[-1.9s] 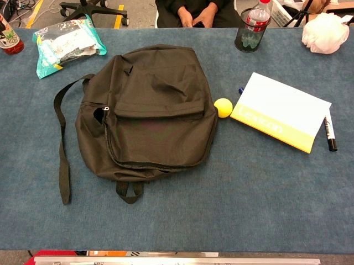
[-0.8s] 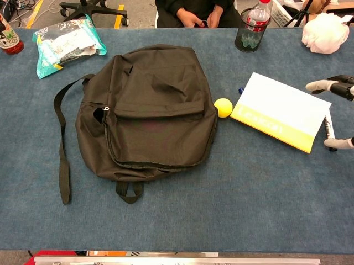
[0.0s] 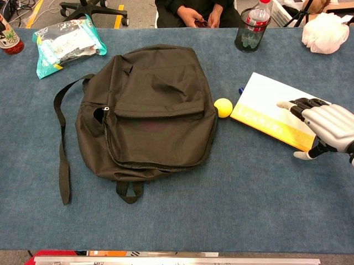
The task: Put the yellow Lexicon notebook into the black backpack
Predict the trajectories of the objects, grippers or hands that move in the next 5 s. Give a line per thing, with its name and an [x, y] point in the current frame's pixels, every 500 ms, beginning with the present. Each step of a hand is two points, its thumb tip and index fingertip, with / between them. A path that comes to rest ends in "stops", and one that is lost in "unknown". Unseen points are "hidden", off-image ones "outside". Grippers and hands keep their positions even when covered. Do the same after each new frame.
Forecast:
yellow and white Lexicon notebook: [281, 112] [280, 113] [278, 102] [280, 88] [289, 87] [301, 84] [319, 80] [333, 73] [337, 67] [335, 64] [341, 51]
red-capped marker: hidden hidden [280, 112] [280, 112] [280, 113] [282, 118] [295, 133] [305, 142] [309, 144] stops
left robot hand: outside outside outside outside outside outside outside outside outside [0, 105]/[15, 78] [22, 119]/[49, 95]
right robot hand: [294, 154]/[278, 104] [290, 151]/[275, 104] [296, 127]/[284, 94] [309, 99]/[295, 84] [320, 89]/[311, 84] [335, 76]/[326, 72] outside outside outside outside outside
human hand on the left: [202, 19]/[197, 27] [203, 18]/[197, 28] [199, 2]/[203, 11] outside outside outside outside outside outside outside outside
human hand on the right: [209, 24]/[212, 28] [209, 23]/[213, 28] [220, 1]/[219, 8] outside outside outside outside outside outside outside outside

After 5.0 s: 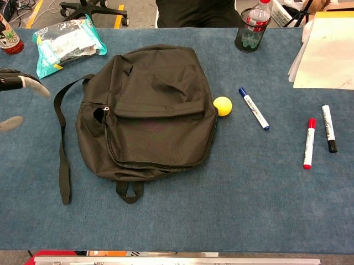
yellow and white Lexicon notebook: [341, 51] [347, 46] [350, 49] [352, 47] [353, 45] [353, 45] [344, 55] [317, 81] [289, 113] [268, 144] [256, 157]
black backpack: [147, 114] [147, 114] [147, 114] [147, 114] [148, 115] [149, 115] [148, 116] [146, 121] [145, 125] [145, 126] [147, 123]
left robot hand: [22, 119]/[49, 95] [77, 146]/[111, 122] [94, 156]/[133, 128] [113, 162]/[148, 137] [136, 162]/[158, 148] [151, 147]/[155, 140] [148, 131]/[148, 122] [153, 114]/[150, 100] [161, 98]/[157, 81] [163, 81]/[158, 63] [159, 69]/[153, 48]
right robot hand: outside outside outside outside outside outside outside outside [325, 81]/[316, 77] [296, 109]/[287, 106] [279, 124]/[271, 121]

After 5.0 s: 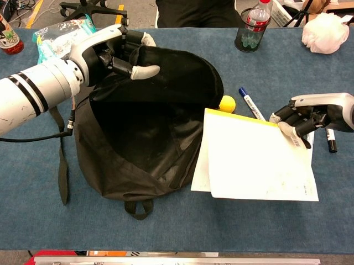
yellow and white Lexicon notebook: [256, 157] [233, 152] [228, 156] [229, 165] [215, 148] [195, 139] [181, 133] [169, 126] [168, 118] [172, 120] [173, 121]
black backpack: [147, 123] [148, 125] [148, 129] [149, 132] [150, 134] stops
left robot hand: [159, 69]/[153, 48] [161, 75]/[157, 54] [163, 87]/[159, 66] [166, 96]/[163, 75] [166, 102]/[163, 81] [170, 100]/[166, 78] [172, 98]/[168, 76] [171, 97]/[167, 75] [169, 96]/[165, 75] [163, 95]/[161, 74] [159, 108]/[170, 86]
right robot hand: [279, 124]/[271, 121] [264, 131]/[258, 128] [263, 137]/[257, 134] [261, 145]/[257, 143] [252, 131]/[248, 129] [236, 124]/[232, 122] [222, 120]/[217, 119] [209, 118]/[206, 115] [206, 122]/[202, 117] [239, 121]/[220, 113] [288, 96]/[263, 82]

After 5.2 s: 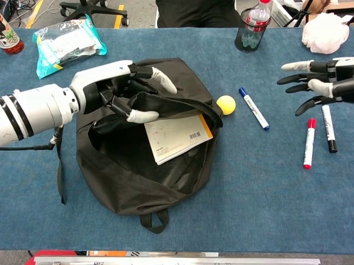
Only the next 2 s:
left robot hand: [158, 115]/[175, 92] [149, 108]/[168, 61] [108, 74]/[120, 26] [53, 53]/[55, 4] outside
right robot hand: [309, 83]/[282, 67] [325, 65]/[299, 48] [345, 59]/[322, 38] [353, 56]/[341, 32] outside

